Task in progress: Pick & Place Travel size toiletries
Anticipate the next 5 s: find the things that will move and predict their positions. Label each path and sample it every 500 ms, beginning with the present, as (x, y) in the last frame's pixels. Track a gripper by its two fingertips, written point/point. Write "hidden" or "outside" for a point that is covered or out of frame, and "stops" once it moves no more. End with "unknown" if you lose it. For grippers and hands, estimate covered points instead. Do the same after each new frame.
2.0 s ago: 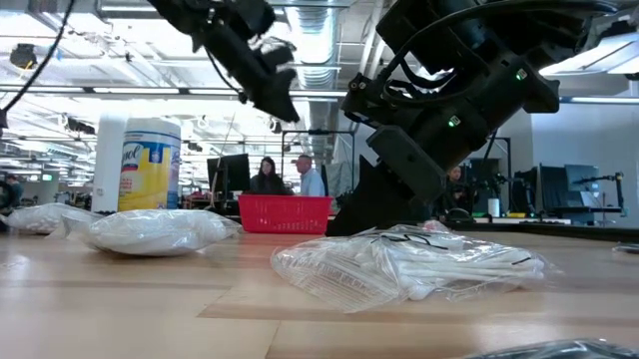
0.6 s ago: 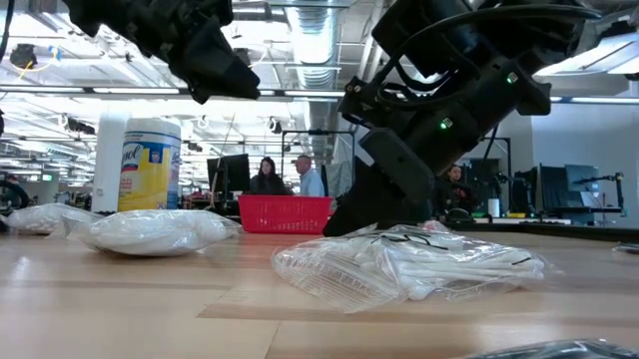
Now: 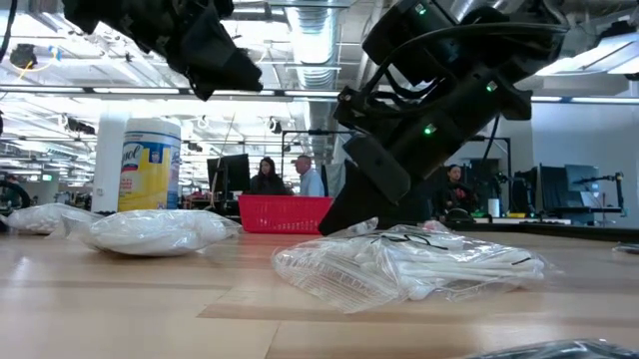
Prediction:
black comb in clear wrapper: (379, 234) (400, 238) (411, 238) stops
robot's left gripper: (262, 90)/(260, 79) (275, 109)/(274, 100) (278, 111)/(278, 102) (279, 109)/(278, 100) (280, 107)/(280, 98) (281, 106)/(281, 96) (282, 103)/(282, 94) (282, 103)/(282, 93) (290, 118)/(289, 109) (360, 164)/(360, 164) (398, 208)/(398, 208)
robot's right gripper: (324, 231)/(331, 229) (379, 251)/(381, 247) (442, 226)/(445, 221) (561, 205)/(561, 205) (609, 226)/(609, 226) (637, 244)/(637, 244) (560, 245)/(560, 245) (465, 255)/(465, 255) (399, 239)/(399, 239) (418, 199)/(418, 199) (435, 197)/(435, 197)

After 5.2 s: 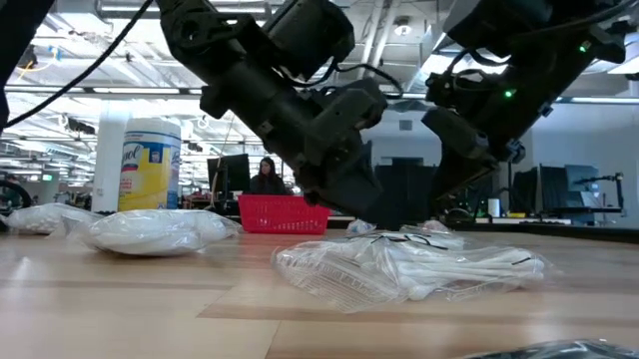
black comb in clear wrapper: (411, 238) (404, 238) (398, 238) (364, 239) (336, 240) (334, 240) (330, 243) (329, 243) (329, 243) (280, 239) (270, 237)
robot's left gripper: (398, 226)/(398, 226) (384, 243)/(384, 243) (396, 244)/(396, 244) (337, 252)/(337, 252) (304, 253)/(304, 253) (301, 254)/(301, 254) (277, 203)/(277, 203) (314, 159)/(314, 159) (322, 232)/(322, 232) (248, 216)/(248, 216) (270, 213)/(270, 213)
robot's right gripper: (432, 196)/(432, 196) (430, 195)/(430, 195) (430, 195)/(430, 195) (432, 199)/(432, 199) (410, 189)/(410, 189) (411, 190)/(411, 190) (410, 190)/(410, 190) (395, 176)/(395, 176) (394, 175)/(394, 175) (396, 176)/(396, 176) (390, 171)/(390, 171)

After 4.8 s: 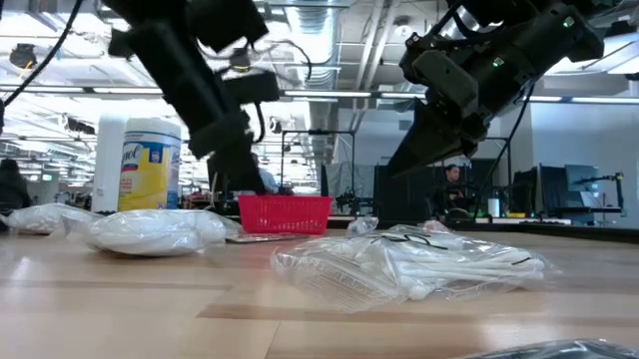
black comb in clear wrapper: (270, 237) (270, 237) (272, 242) (272, 242) (275, 242) (290, 241) (292, 241) (292, 241) (292, 241) (294, 240) (299, 235)
robot's left gripper: (264, 193)/(264, 193) (281, 238)/(281, 238) (310, 228)/(310, 228) (295, 201)/(295, 201) (284, 240)/(284, 240) (309, 231)/(309, 231) (298, 231)/(298, 231) (276, 187)/(276, 187) (271, 149)/(271, 149) (294, 201)/(294, 201) (293, 237)/(293, 237)
robot's right gripper: (391, 172)/(391, 172) (390, 172)/(390, 172) (394, 175)/(394, 175) (389, 167)/(389, 167) (387, 166)/(387, 166) (387, 166)/(387, 166) (371, 196)/(371, 197) (337, 177)/(337, 177) (326, 172)/(327, 173) (330, 170)/(332, 172) (339, 180)/(340, 182)

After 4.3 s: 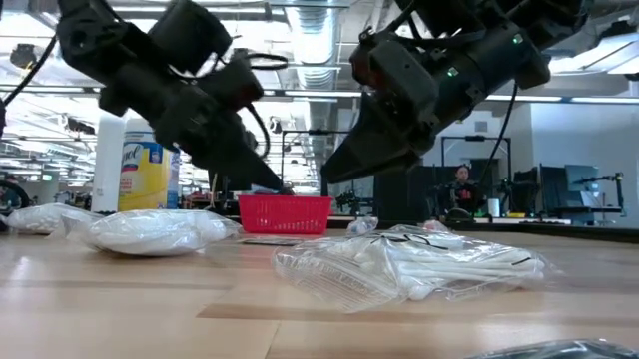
black comb in clear wrapper: (292, 241) (297, 237) (302, 233) (306, 229) (306, 229) (306, 229) (303, 222) (299, 211) (294, 201) (294, 157) (297, 121)
robot's left gripper: (282, 189)/(282, 189) (297, 224)/(297, 224) (290, 241)/(290, 241) (289, 242)/(289, 242) (288, 243)/(288, 243) (287, 244)/(287, 244) (287, 243)/(287, 243) (271, 190)/(271, 190) (229, 111)/(229, 111) (233, 70)/(233, 70) (209, 10)/(209, 10)
robot's right gripper: (327, 174)/(330, 179) (338, 178)/(340, 180) (333, 204)/(336, 203) (322, 244)/(327, 232) (318, 220)/(323, 209) (318, 232)/(324, 223) (324, 236)/(325, 234) (326, 235)/(327, 235) (315, 214)/(315, 214) (298, 171)/(298, 171) (309, 102)/(309, 102)

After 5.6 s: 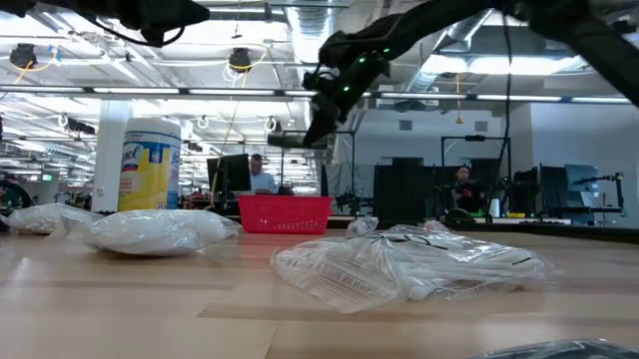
black comb in clear wrapper: (298, 142) (293, 178) (289, 178) (287, 177) (287, 177) hidden hidden hidden hidden hidden hidden
robot's left gripper: (210, 16)/(210, 16) (218, 34)/(218, 34) (218, 33)/(218, 33) (214, 72)/(214, 72) (224, 56)/(224, 56) (225, 47)/(225, 47) (222, 30)/(222, 30) outside outside stops
robot's right gripper: (303, 146)/(303, 146) (300, 180)/(300, 180) (294, 179)/(294, 179) (295, 179)/(295, 179) (293, 180)/(294, 180) (294, 150)/(295, 150) (297, 93)/(299, 97) (288, 52)/(287, 59) (228, 74)/(230, 80) (189, 87)/(197, 90) (403, 2)/(400, 9)

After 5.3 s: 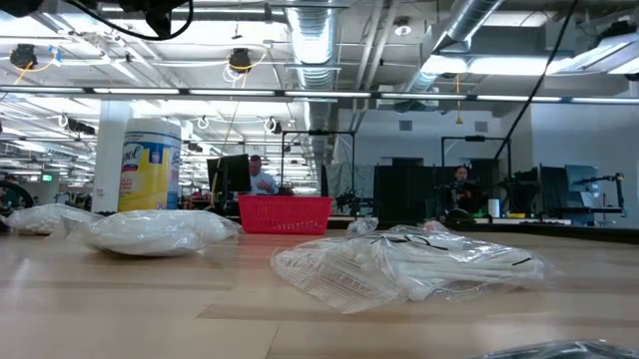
robot's left gripper: outside (224, 4)/(224, 4) (267, 34)/(267, 34) (292, 37)/(292, 37) (288, 39)/(288, 39) stops

